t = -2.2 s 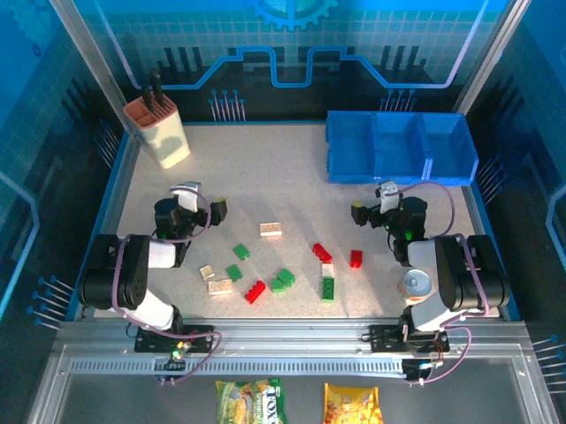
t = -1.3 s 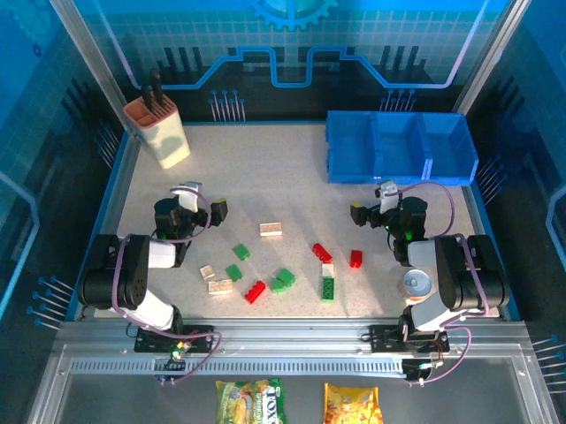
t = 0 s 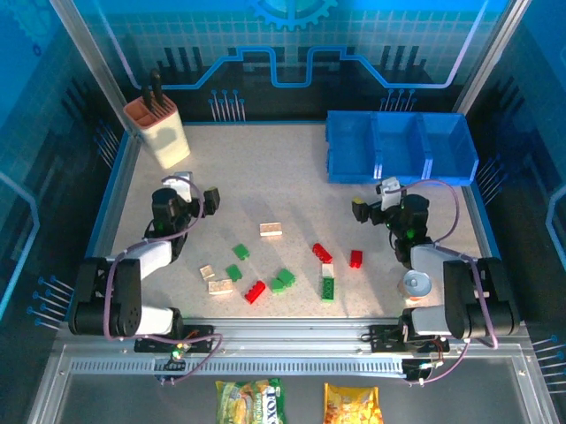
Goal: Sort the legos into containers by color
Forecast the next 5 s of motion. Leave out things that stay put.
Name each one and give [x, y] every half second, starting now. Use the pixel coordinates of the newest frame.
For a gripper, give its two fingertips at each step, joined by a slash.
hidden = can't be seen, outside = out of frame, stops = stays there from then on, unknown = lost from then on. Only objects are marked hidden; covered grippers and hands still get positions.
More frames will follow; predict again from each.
blue three-compartment bin: [401, 148] [401, 148] [401, 148] [393, 148] [362, 155] [323, 160] [305, 157] [303, 160] [301, 164] stops
robot's left gripper: [184, 189]/[213, 189] [179, 186]/[209, 180] [183, 192]/[214, 190] [184, 196]/[215, 197] [185, 196]/[216, 197] [186, 197]/[216, 197] [187, 197]/[217, 198] [188, 197]/[218, 198] stops
robot's right gripper: [357, 198]/[384, 188] [365, 167]/[393, 165] [363, 156]/[384, 156] [370, 159]/[379, 159] [334, 166]/[340, 165] [295, 175]/[300, 175] [277, 169]/[283, 169] [276, 172]/[281, 171] [273, 177]/[279, 177] [272, 170]/[282, 170] [286, 171]/[297, 170]

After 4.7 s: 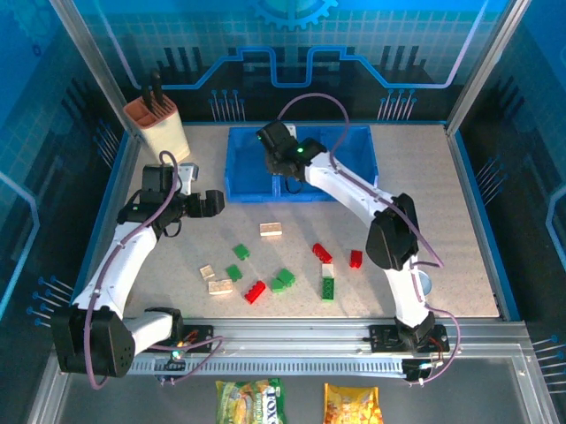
small cream lego brick: [327, 270] [327, 270] [327, 270] [331, 271] [339, 274] [348, 276] stops
robot's right gripper: [275, 162]/[286, 162] [298, 185]/[309, 183] [323, 231]/[334, 226] [319, 251]/[329, 244] [321, 263]/[331, 257] [321, 264]/[328, 260] [321, 264]/[328, 261] [321, 263]/[328, 260] [321, 253]/[327, 249] [333, 228]/[340, 225] [345, 191]/[353, 190]

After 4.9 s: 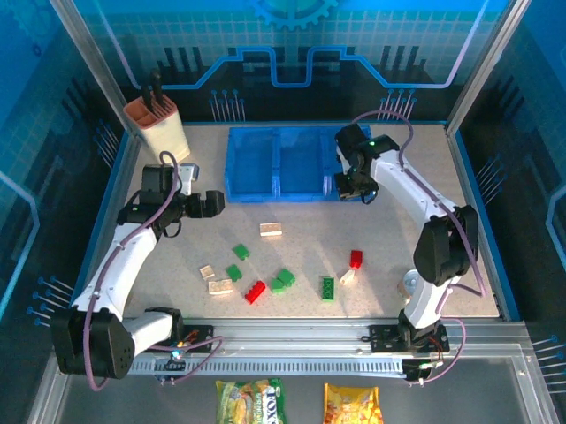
robot's left gripper: [192, 199]/[221, 199] [191, 198]/[220, 199] [191, 198]/[220, 199] [192, 199]/[221, 200] [192, 200]/[221, 200] [192, 200]/[221, 200] [201, 203]/[230, 204] [216, 211]/[244, 213] [224, 217]/[253, 217] [231, 224]/[260, 220] [245, 223]/[275, 221]
robot's right gripper: [345, 197]/[353, 195] [346, 175]/[353, 174] [341, 172]/[347, 171] [341, 177]/[348, 177] [340, 181]/[349, 180] [340, 179]/[349, 178] [345, 173]/[355, 172] [344, 191]/[355, 189] [340, 215]/[351, 213] [335, 220]/[346, 218] [333, 227]/[344, 225]

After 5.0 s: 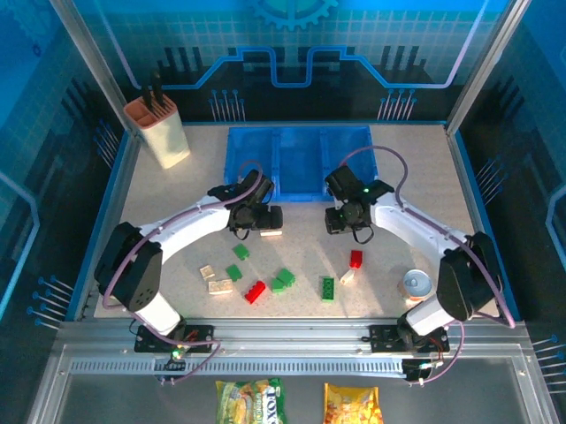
long cream lego brick: [271, 230] [271, 230] [271, 230] [271, 230] [276, 224] [283, 216] hidden hidden hidden [251, 173] [255, 170]
robot's left gripper: [245, 223]/[274, 221] [255, 220]/[284, 218] [257, 227]/[284, 226] [259, 230]/[281, 230] [263, 229]/[282, 229] [282, 203]/[301, 202] [293, 180]/[312, 179] [262, 163]/[281, 162] [238, 163]/[257, 162] [240, 175]/[257, 174] [244, 170]/[261, 169]
robot's right gripper: [332, 227]/[343, 225] [346, 231]/[357, 230] [354, 230]/[366, 229] [355, 231]/[366, 230] [357, 232]/[368, 231] [361, 233]/[374, 232] [366, 234]/[378, 233] [366, 236]/[378, 235] stops

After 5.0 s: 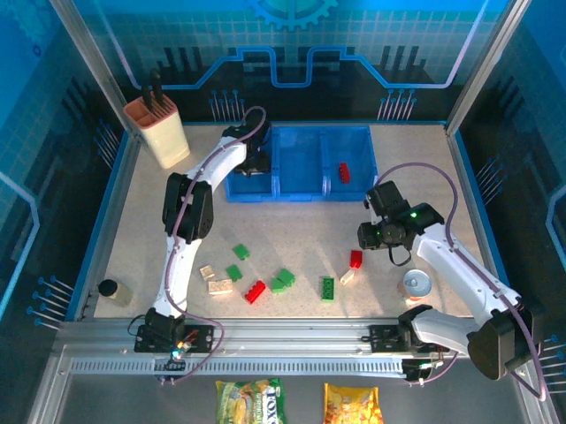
robot's left gripper: [244, 170]/[261, 169] [246, 169]/[263, 169] [244, 166]/[264, 165] [240, 156]/[261, 156] [227, 166]/[251, 165] [215, 208]/[239, 206] stops
robot's right gripper: [364, 239]/[377, 238] [363, 240]/[376, 238] [364, 240]/[377, 238] [364, 240]/[376, 238] [365, 240]/[379, 240] [362, 254]/[376, 255] [351, 256]/[365, 257] [351, 257]/[366, 259] [351, 261]/[364, 263] [350, 263]/[361, 264] [343, 239]/[353, 240]

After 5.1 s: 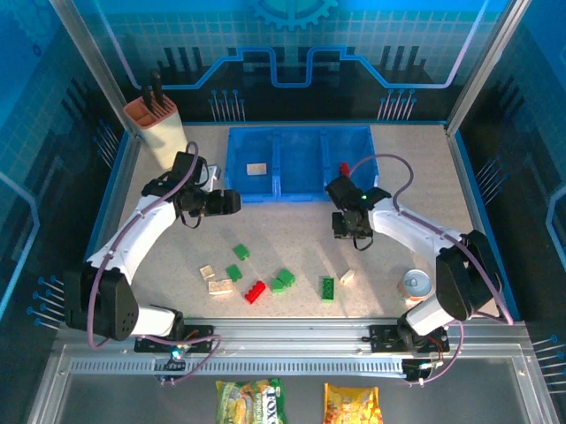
robot's left gripper: [213, 208]/[237, 205] [212, 207]/[235, 204] [212, 207]/[235, 204] [212, 207]/[235, 204] [212, 207]/[236, 205] [212, 208]/[236, 206] [213, 208]/[236, 206] [214, 210]/[237, 208] [211, 230]/[236, 227] [195, 262]/[219, 254] [197, 271]/[217, 262]
robot's right gripper: [342, 232]/[353, 232] [343, 198]/[353, 198] [344, 181]/[354, 181] [343, 189]/[352, 189] [343, 189]/[352, 189] [343, 189]/[354, 189] [346, 176]/[358, 176] [345, 199]/[358, 198] [343, 223]/[357, 222] [344, 230]/[357, 229] [346, 235]/[359, 234]

